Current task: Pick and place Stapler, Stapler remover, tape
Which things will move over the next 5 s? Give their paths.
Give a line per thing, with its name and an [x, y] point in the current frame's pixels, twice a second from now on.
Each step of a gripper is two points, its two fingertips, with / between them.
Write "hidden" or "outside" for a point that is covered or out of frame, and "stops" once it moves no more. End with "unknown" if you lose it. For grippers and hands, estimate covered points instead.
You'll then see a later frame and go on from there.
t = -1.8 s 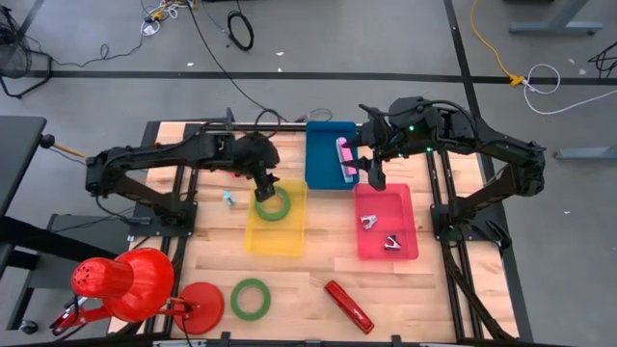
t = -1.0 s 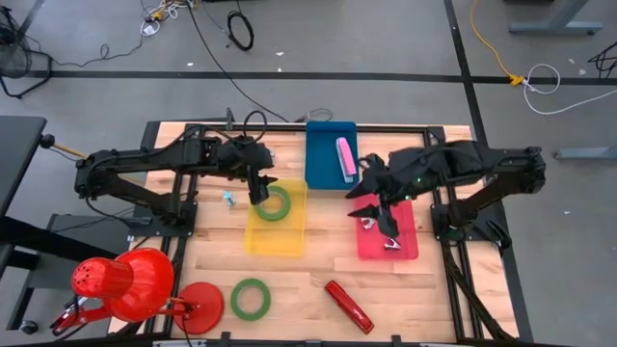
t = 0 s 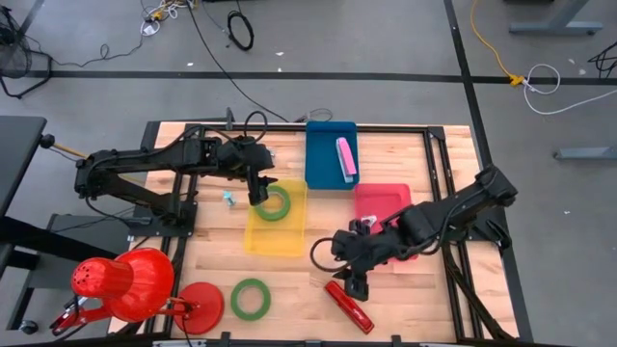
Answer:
red stapler: [349, 307] [349, 307] [349, 307] [349, 307] [349, 307] [350, 307] [351, 307] [339, 291] [332, 241] [330, 197] [330, 157]
robot's left gripper: [274, 167]/[277, 179] [274, 166]/[277, 179] [274, 166]/[277, 179] [274, 166]/[277, 179] [274, 166]/[277, 179] [274, 166]/[277, 179] [274, 166]/[277, 179] [278, 162]/[281, 175] [280, 155]/[283, 169] stops
robot's right gripper: [334, 276]/[336, 261] [330, 286]/[335, 271] [333, 305]/[342, 286] [337, 308]/[347, 292] [338, 305]/[348, 288] [340, 305]/[346, 292] [340, 305]/[346, 294] [330, 289]/[336, 279] [323, 236]/[331, 229] [327, 191]/[335, 185] [325, 152]/[334, 148]

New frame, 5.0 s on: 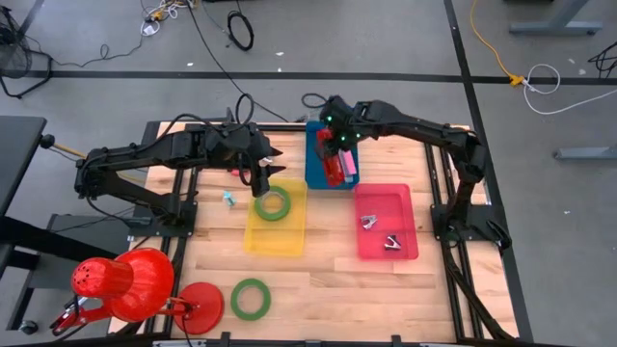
robot's left gripper: [282, 153]/[285, 167] [283, 152]/[286, 166] [283, 152]/[286, 166] [283, 152]/[286, 166] [283, 153]/[286, 166] [282, 151]/[286, 165] [272, 140]/[276, 153] [268, 125]/[271, 138] [269, 135]/[271, 146] [263, 142]/[263, 152] [265, 151]/[263, 162]
robot's right gripper: [325, 152]/[334, 148] [326, 144]/[335, 141] [329, 151]/[337, 148] [329, 155]/[337, 152] [325, 155]/[335, 151] [322, 142]/[333, 136] [329, 146]/[336, 135] [331, 148]/[336, 139] [332, 145]/[335, 139] stops

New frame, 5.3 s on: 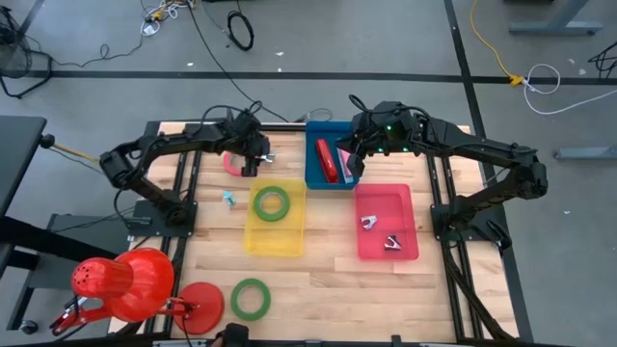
grey staple remover: [268, 157] [268, 157] [268, 157] hidden hidden hidden hidden hidden [305, 121] [321, 125] [335, 128]
robot's left gripper: [267, 149]/[266, 160] [267, 156]/[267, 166] [268, 157]/[267, 164] [268, 157]/[267, 163] [268, 158]/[268, 164] [268, 161]/[268, 161] [269, 156]/[269, 156] [284, 142]/[284, 142] [304, 124]/[304, 124] [321, 124]/[321, 124] [329, 128]/[329, 128]
robot's right gripper: [335, 145]/[335, 143] [335, 145]/[335, 144] [335, 145]/[335, 144] [335, 145]/[335, 144] [335, 145]/[335, 144] [335, 145]/[335, 144] [335, 145]/[335, 144] [335, 145]/[335, 144] [344, 130]/[345, 129] [357, 121]/[358, 119] [351, 131]/[356, 119]

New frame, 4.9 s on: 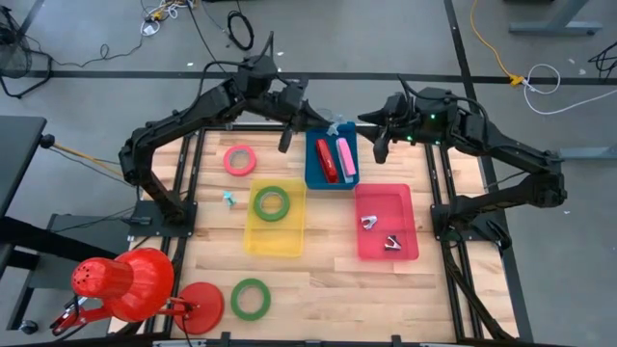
grey staple remover: [335, 127] [336, 130] [338, 132] [339, 134] [338, 133] [344, 141] [350, 149] [370, 169] [382, 199] [393, 213] [394, 215]
robot's right gripper: [353, 128]/[358, 118] [347, 135]/[351, 122] [343, 136]/[347, 127] [346, 135]/[348, 129] [347, 132]/[347, 132] [346, 135]/[346, 135] [355, 146]/[355, 146] [377, 166]/[377, 166] [388, 193]/[388, 193] [399, 208]/[399, 208] [396, 212]/[399, 207]

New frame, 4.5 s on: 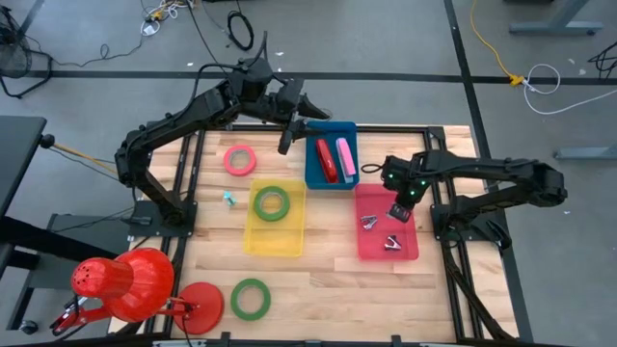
robot's left gripper: [327, 118]/[325, 132] [327, 118]/[325, 132] [315, 122]/[314, 135] [289, 124]/[292, 136] [271, 139]/[276, 148] [257, 142]/[266, 148] [248, 150]/[261, 157] [245, 153]/[258, 163] [244, 162]/[256, 171] [248, 164]/[257, 172] [250, 165]/[255, 170]
robot's right gripper: [399, 208]/[399, 208] [396, 212]/[399, 207] [372, 193]/[375, 186] [346, 160]/[347, 153] [344, 157]/[346, 150] [344, 157]/[346, 150] [344, 155]/[346, 148] stops

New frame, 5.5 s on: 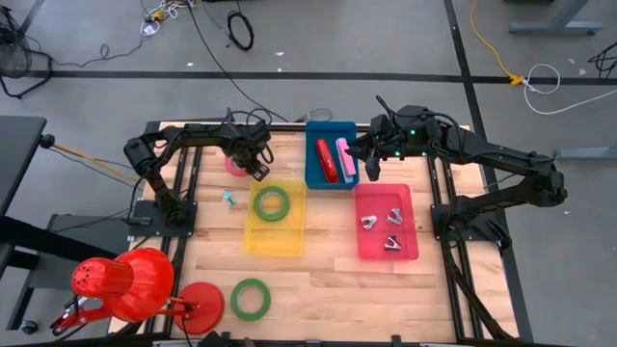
pink tape roll: [241, 160] [245, 145] [256, 153] [263, 167] [264, 190] [264, 206] [265, 213] [269, 216] [275, 220] stops
robot's left gripper: [250, 166]/[254, 170] [254, 151]/[258, 155] [266, 151]/[269, 156] [273, 175]/[276, 180] [272, 200]/[273, 206] [270, 217]/[271, 223] [269, 222]/[269, 228] [273, 221]/[274, 230] [271, 219]/[273, 233] [266, 208]/[266, 221] [250, 187]/[253, 199]

